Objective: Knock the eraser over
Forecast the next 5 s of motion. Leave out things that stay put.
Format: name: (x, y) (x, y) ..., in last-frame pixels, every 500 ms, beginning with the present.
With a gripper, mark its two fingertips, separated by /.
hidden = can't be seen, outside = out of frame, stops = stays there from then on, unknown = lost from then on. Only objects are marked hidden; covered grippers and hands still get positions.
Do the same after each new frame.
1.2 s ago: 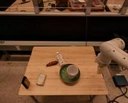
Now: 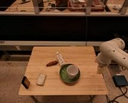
robot's right gripper: (98, 74)/(95, 62) (98, 74)/(95, 62) (98, 74)/(95, 62) (98, 73)/(95, 62) (83, 60)/(78, 49) (63, 55)/(57, 46) (59, 55)/(54, 48) (58, 55)/(53, 48) (41, 56)/(35, 50) (32, 62)/(24, 57) (26, 67)/(17, 64)

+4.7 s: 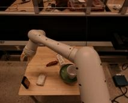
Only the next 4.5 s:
black whiteboard eraser: (26, 83) (26, 83) (26, 83) (26, 83) (26, 83) (26, 83) (26, 83) (26, 83) (26, 83) (33, 88)
robot's right gripper: (29, 64)/(21, 60) (25, 70)/(15, 68) (20, 76)/(10, 75) (19, 79)/(9, 78) (17, 80)/(10, 80) (14, 81)/(13, 81) (15, 80)/(14, 80) (16, 81)/(15, 81) (20, 80)/(19, 80) (29, 77)/(28, 77)

